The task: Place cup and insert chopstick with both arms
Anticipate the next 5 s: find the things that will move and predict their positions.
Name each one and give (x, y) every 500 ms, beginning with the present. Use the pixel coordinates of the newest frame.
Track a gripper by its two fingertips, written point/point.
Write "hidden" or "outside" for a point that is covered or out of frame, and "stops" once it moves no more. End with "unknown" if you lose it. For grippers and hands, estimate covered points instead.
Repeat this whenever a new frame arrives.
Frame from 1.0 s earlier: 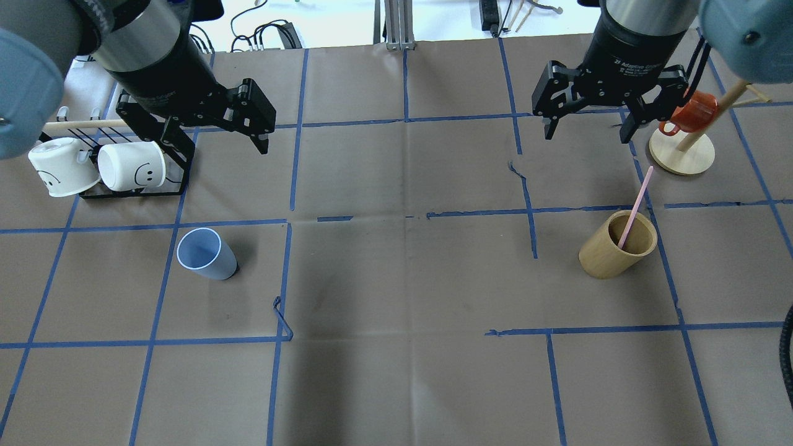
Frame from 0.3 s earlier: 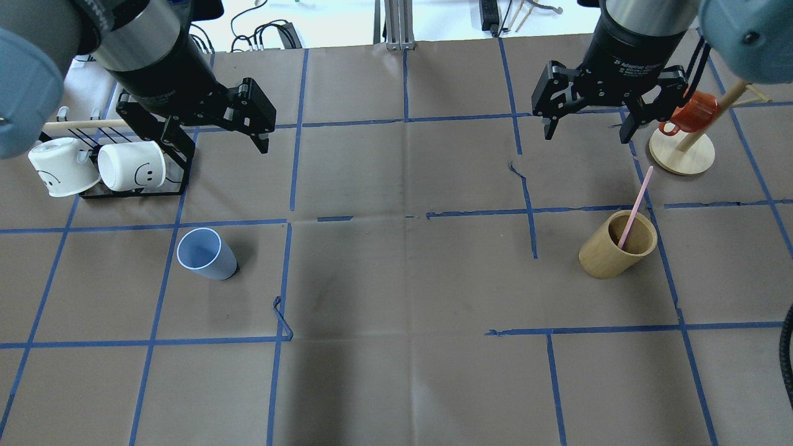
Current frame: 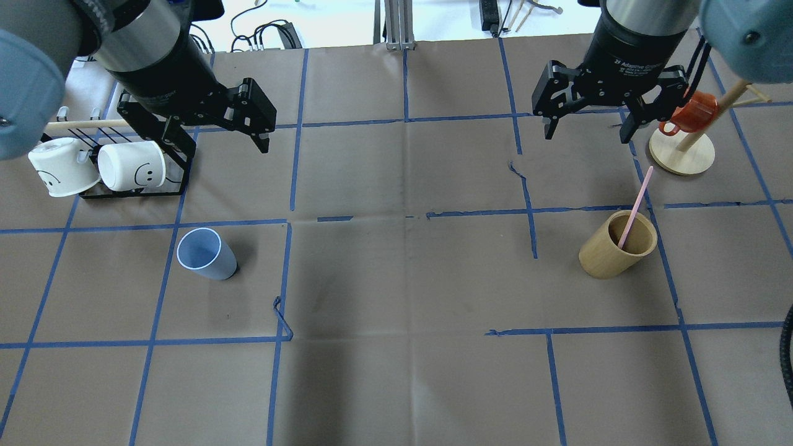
light blue cup: (207, 254) (207, 254) (207, 254) (207, 254) (209, 252) (229, 242) (264, 227) (349, 210) (389, 203) (398, 200) (401, 198)
pink chopstick: (632, 216) (632, 216) (632, 216) (632, 216) (632, 216) (632, 216) (632, 216) (635, 215) (641, 209) (630, 189) (612, 165)
robot's left gripper: (194, 149)/(262, 145) (155, 168)/(220, 167) (171, 207)/(226, 208) (194, 228)/(243, 230) (214, 237)/(235, 238) (221, 233)/(223, 233) (267, 211)/(269, 211) (363, 193)/(365, 192) (403, 185)/(405, 184) (399, 184)/(417, 178) (346, 165)/(398, 153)
robot's right gripper: (550, 134)/(619, 138) (559, 135)/(628, 138) (612, 139)/(677, 138) (619, 157)/(677, 155) (617, 190)/(672, 189) (619, 184)/(672, 183) (628, 185)/(661, 184) (643, 180)/(647, 180) (661, 150)/(664, 150) (657, 110)/(662, 110) (613, 100)/(617, 100)

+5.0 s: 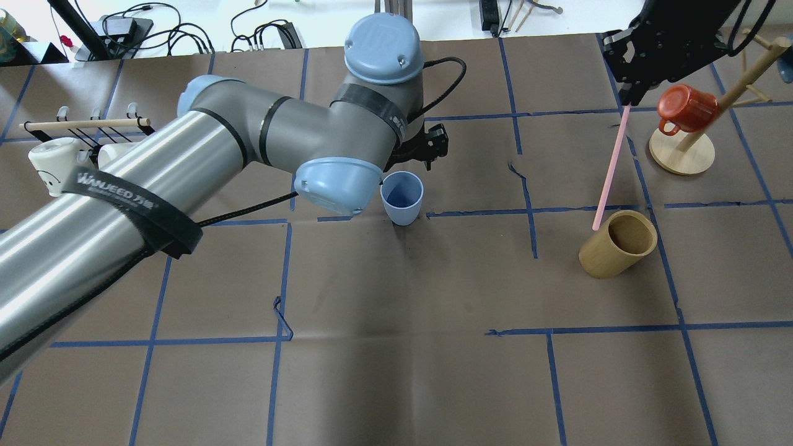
pink chopstick: (612, 165) (564, 149) (473, 115) (412, 125) (403, 144) (405, 158) (405, 162) stops
robot's left gripper: (346, 165)/(398, 153) (250, 150)/(312, 148) (211, 158)/(276, 160) (197, 158)/(263, 158) (190, 146)/(258, 144) (188, 149)/(256, 147) stops
robot's right gripper: (613, 100)/(617, 100) (572, 77)/(577, 77) (465, 53)/(469, 53) (411, 74)/(414, 74) (408, 96)/(411, 96) (410, 113)/(413, 113) (394, 97)/(427, 100) (443, 70)/(502, 71) (532, 102)/(600, 104) (540, 132)/(605, 136) (540, 124)/(607, 127)

